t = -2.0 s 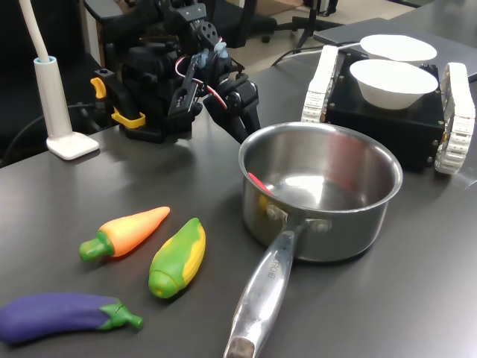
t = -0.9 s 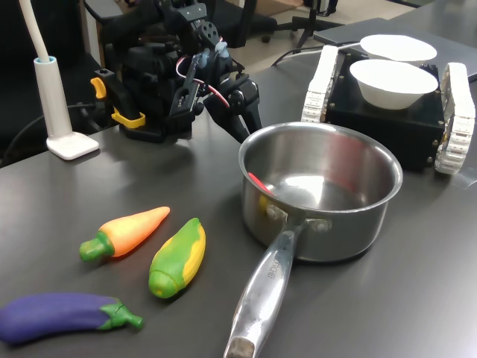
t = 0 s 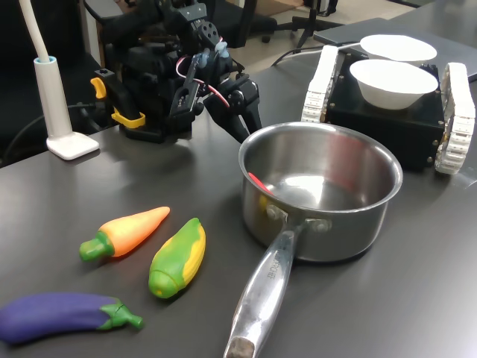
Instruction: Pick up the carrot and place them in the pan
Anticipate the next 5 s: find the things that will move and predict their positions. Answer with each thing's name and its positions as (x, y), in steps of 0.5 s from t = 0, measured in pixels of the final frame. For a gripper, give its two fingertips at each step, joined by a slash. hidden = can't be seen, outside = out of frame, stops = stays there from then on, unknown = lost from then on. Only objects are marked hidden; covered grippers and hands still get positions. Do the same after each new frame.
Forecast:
black robot gripper: (257, 154)/(262, 151) (255, 155)/(260, 152) (252, 155)/(257, 153) (242, 137)/(246, 135) (234, 105)/(238, 104) (221, 93)/(225, 93) (202, 114)/(205, 116) (157, 142)/(177, 139) (140, 167)/(164, 169) (129, 192)/(154, 199) (120, 215)/(145, 227)

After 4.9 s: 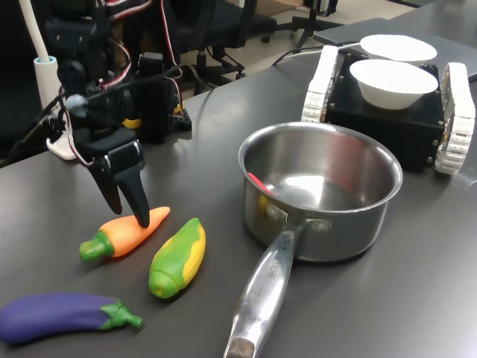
orange toy carrot: (125, 233) (127, 236) (120, 226) (109, 171) (131, 106) (165, 38) (240, 8) (313, 38) (327, 105) (332, 139) (334, 161)
black robot gripper: (118, 213)/(145, 226) (128, 224)/(146, 237) (124, 219)/(134, 230) (121, 169)/(125, 178) (145, 103)/(148, 111) (178, 33)/(183, 39) (251, 4)/(259, 9) (317, 34)/(329, 40) (327, 102)/(342, 107) (324, 122)/(344, 120) (315, 124)/(342, 113)

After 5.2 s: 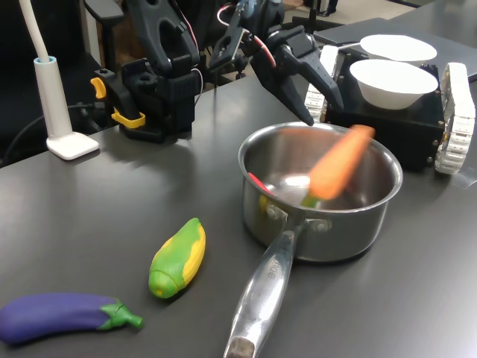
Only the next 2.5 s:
orange toy carrot: (335, 171) (348, 184) (353, 189) stops
black robot gripper: (312, 125)/(341, 110) (300, 95)/(336, 62) (294, 48)/(309, 33) (276, 44)/(285, 36) (263, 72)/(268, 68) (254, 139)/(259, 137)

